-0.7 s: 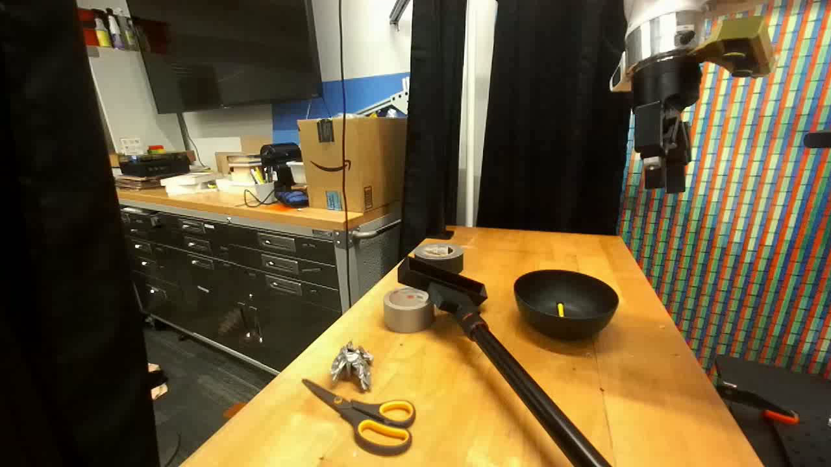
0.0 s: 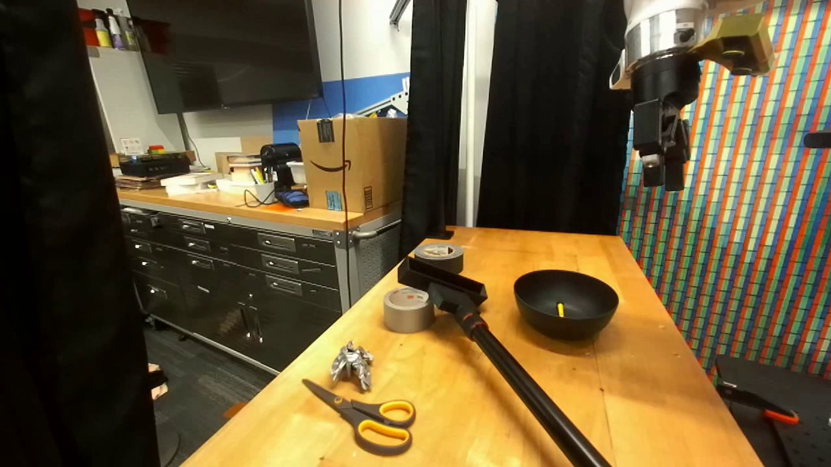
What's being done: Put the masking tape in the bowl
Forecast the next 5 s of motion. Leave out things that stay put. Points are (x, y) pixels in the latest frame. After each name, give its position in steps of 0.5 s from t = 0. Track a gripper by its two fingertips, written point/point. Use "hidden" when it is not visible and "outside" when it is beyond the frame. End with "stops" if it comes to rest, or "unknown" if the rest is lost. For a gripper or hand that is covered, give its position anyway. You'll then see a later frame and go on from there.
gripper: (674, 191)/(655, 187) (672, 189)/(651, 189) (654, 182)/(632, 191) (605, 188)/(577, 203) (528, 205)/(485, 228) (461, 219)/(411, 246) (432, 251)/(381, 283) (425, 259)/(380, 285) (427, 263)/(386, 284) (411, 271)/(363, 293) (410, 300)/(363, 324)

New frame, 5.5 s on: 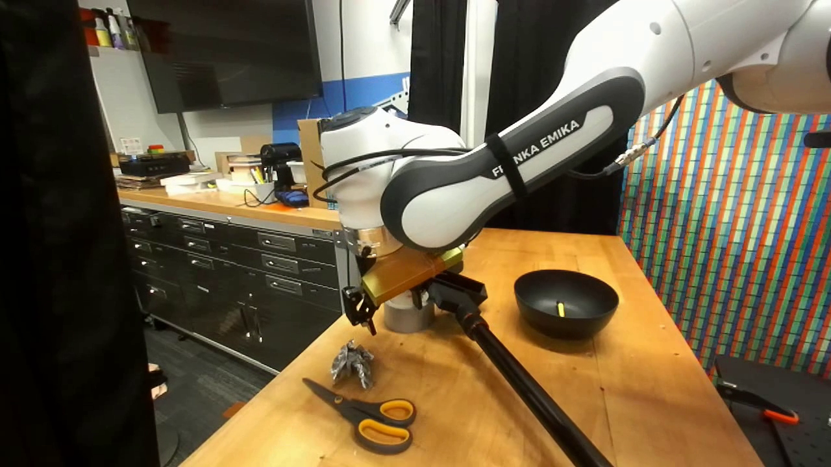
silver-gray tape roll: (409, 309) (413, 309) (415, 309) (416, 309) (419, 309) (420, 295) (429, 245) (475, 205) (538, 215) (568, 236) (578, 253)
black vacuum wand with floor nozzle: (493, 350) (495, 349) (495, 348) (495, 348) (498, 347) (503, 338) (493, 333) (475, 350) (476, 359) stops
gripper: (417, 306)/(375, 330) (422, 295)/(384, 318) (423, 296)/(385, 320) (421, 312)/(387, 334) (412, 320)/(400, 327) (407, 313)/(400, 317) (404, 254)/(396, 257) (455, 204)/(447, 206) (526, 226)/(518, 227) (551, 246)/(543, 248) (566, 255)/(550, 258)

